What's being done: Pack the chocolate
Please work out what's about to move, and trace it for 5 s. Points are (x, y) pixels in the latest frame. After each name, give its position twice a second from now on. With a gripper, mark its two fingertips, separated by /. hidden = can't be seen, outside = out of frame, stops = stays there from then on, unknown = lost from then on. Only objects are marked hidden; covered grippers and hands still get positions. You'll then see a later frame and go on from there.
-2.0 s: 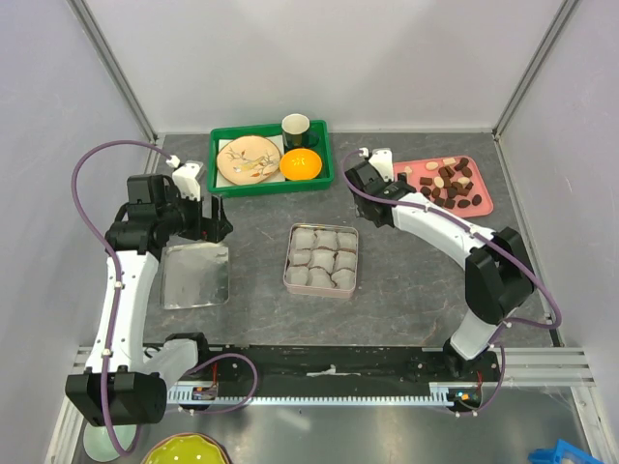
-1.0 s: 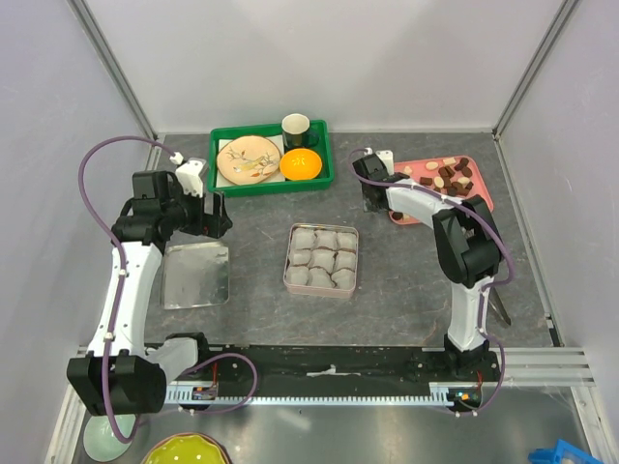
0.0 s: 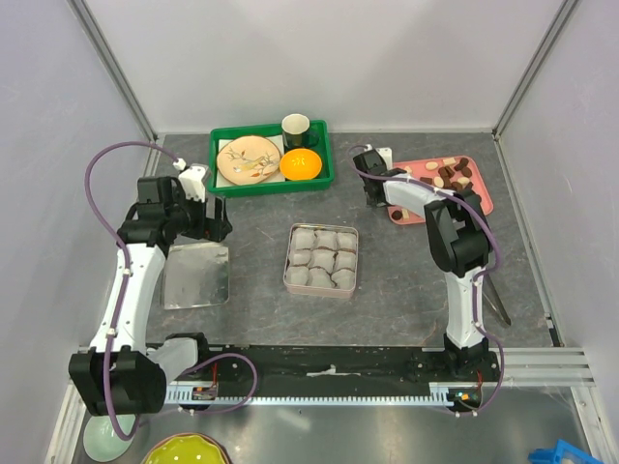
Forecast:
pink tray: (438, 189) (417, 198) (399, 205) (398, 206) (396, 208) (380, 215) (364, 217) (350, 222) stops
square tin with paper cups: (322, 260) (322, 260) (321, 261) (320, 266) (324, 290) (325, 294) stops
small white chocolate: (407, 169) (389, 177) (373, 184) (371, 186) (369, 188) (355, 195) (339, 196) (328, 199) stops
rectangular brown chocolate: (426, 181) (407, 188) (392, 195) (390, 196) (388, 199) (371, 206) hidden hidden (344, 212) stops
robot's left gripper: (201, 220)/(231, 227) (218, 216)/(246, 224) (250, 203)/(275, 217) (279, 202)/(303, 219) (283, 226)/(304, 245) (269, 212)/(293, 230) (241, 239)/(266, 257) (241, 242)/(265, 260) (256, 250)/(277, 271) (262, 253)/(281, 277) (268, 255)/(285, 280)
robot's right gripper: (379, 203)/(389, 202) (376, 206)/(381, 206) (351, 222)/(355, 221) (351, 224)/(355, 224) (350, 228)/(353, 228) (334, 235)/(336, 235) (317, 233)/(319, 233) (295, 235)/(309, 233) (404, 195)/(425, 199) (447, 233)/(469, 238) (445, 242)/(466, 246)

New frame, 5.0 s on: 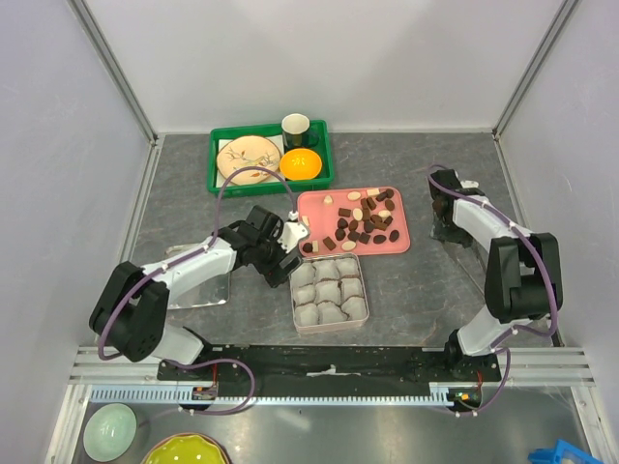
metal tongs: (476, 275) (470, 276) (453, 276) (433, 265) (385, 281) (349, 302) (335, 298) (328, 295) stops
robot's left gripper: (268, 255)/(285, 280) (258, 233)/(279, 258) (249, 229)/(272, 254) (243, 231)/(267, 255) (212, 223)/(241, 240) (203, 231)/(234, 245) (202, 233)/(232, 246) (199, 233)/(229, 245) (204, 233)/(233, 247) (269, 269)/(278, 300) (276, 278)/(280, 308)
robot's right gripper: (445, 242)/(466, 246) (446, 248)/(454, 250) (446, 245)/(446, 245) (429, 223)/(429, 223) (333, 250)/(333, 250) (298, 289)/(298, 289) (284, 292)/(284, 292) (274, 295)/(277, 288) (264, 284)/(275, 258) (350, 200)/(372, 194) (359, 203)/(380, 201)

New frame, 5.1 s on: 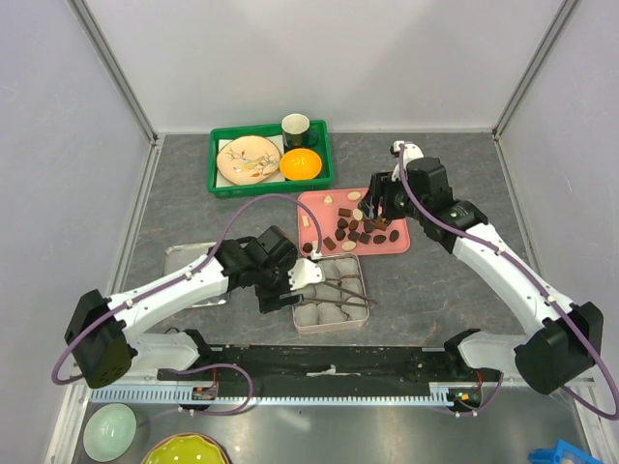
metal tongs: (327, 295) (329, 280) (331, 265) (305, 199) (313, 203) (325, 201) (330, 209) (333, 217) (333, 217) (342, 206) (352, 188)
robot's left gripper: (277, 278)/(281, 307) (282, 287)/(284, 296) (285, 290)/(285, 290) (267, 226)/(267, 226) (280, 245)/(280, 245) (288, 247)/(288, 247) (292, 254)/(292, 254) (294, 258)/(294, 258) (293, 253)/(293, 253) (277, 224)/(287, 254) (243, 210)/(268, 230)
robot's right gripper: (360, 205)/(381, 202) (363, 209)/(382, 207) (364, 207)/(388, 204) (375, 189)/(402, 184) (355, 216)/(359, 202) (332, 229)/(334, 207) (318, 227)/(324, 206) (319, 218)/(321, 201) (321, 213)/(322, 210) (336, 204)/(338, 200) (341, 186)/(345, 183)

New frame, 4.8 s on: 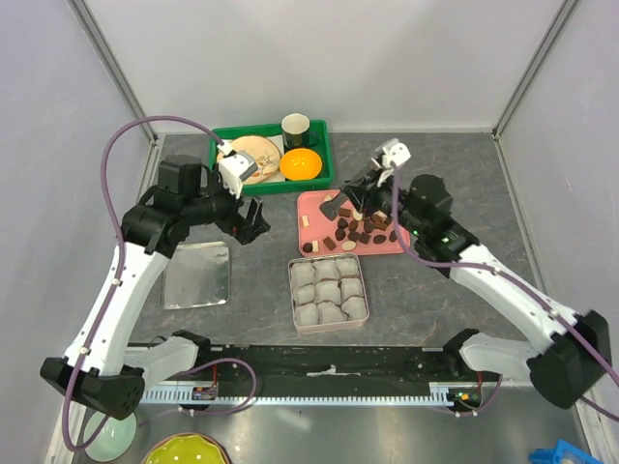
metal tongs: (353, 189) (348, 186) (338, 181) (330, 177) (327, 175) (329, 175) (321, 205) (305, 239) (309, 233) (318, 217) (337, 188)
small white chocolate: (328, 199) (328, 199) hidden (328, 199) (327, 200) (329, 202) hidden (302, 269) (303, 273) stops
robot's left gripper: (245, 203)/(270, 226) (240, 225)/(266, 242) (239, 229)/(264, 246) (238, 232)/(263, 250) (236, 234)/(261, 252) (236, 237)/(260, 256) (234, 241)/(258, 259) (232, 242)/(257, 259) stops
robot's right gripper: (342, 185)/(346, 182) (341, 176)/(346, 174) (329, 171)/(341, 166) (322, 174)/(337, 168) (318, 169)/(331, 164) (322, 169)/(329, 166) (318, 187)/(326, 182) (294, 237)/(301, 231) (291, 240)/(302, 230) (315, 202)/(320, 199) (341, 169)/(345, 168)

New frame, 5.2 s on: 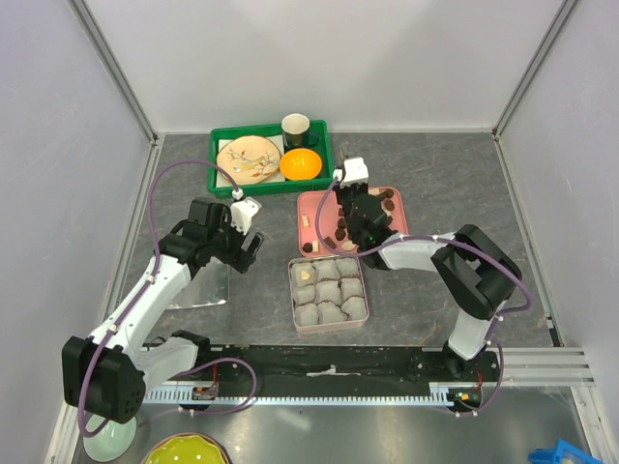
metal tongs: (343, 179) (344, 178) (344, 177) (344, 176) (343, 178) (339, 172) (335, 187) (329, 222) (324, 234) (323, 235) (336, 218)
rectangular brown chocolate: (344, 212) (344, 212) (344, 212) (344, 212) (342, 212) hidden hidden (330, 266) (328, 266) (326, 271) (325, 275)
robot's right gripper: (343, 168)/(347, 167) (343, 169)/(353, 168) (341, 172)/(357, 171) (337, 171)/(353, 169) (336, 174)/(350, 171) (333, 174)/(343, 172) (332, 170)/(342, 166) (319, 225)/(328, 218) (313, 231)/(322, 224) (311, 230)/(323, 221) (319, 221)/(327, 215)

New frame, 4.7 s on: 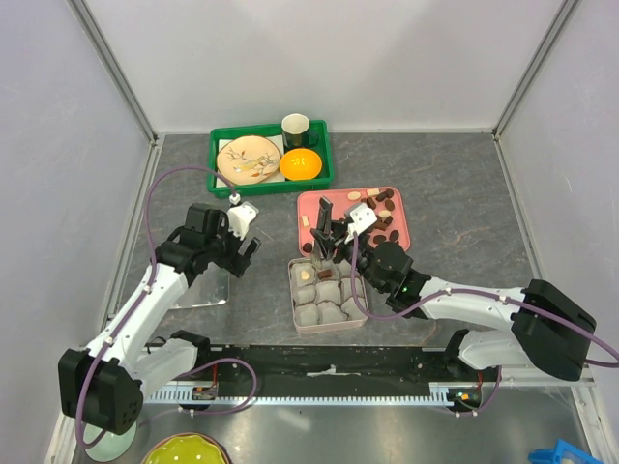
metal tongs: (323, 236) (346, 204) (354, 186) (353, 180) (354, 180) (356, 182) (360, 194) (358, 194) (356, 185) (352, 178) (350, 169)
robot's right gripper: (312, 229)/(323, 221) (332, 198)/(338, 195) (351, 176)/(355, 175) (344, 172)/(361, 169) (347, 173)/(364, 171) (347, 176)/(363, 174) (352, 183)/(364, 181) (353, 182)/(358, 181) (348, 172)/(359, 170) (344, 174)/(358, 171) (344, 166)/(357, 164)

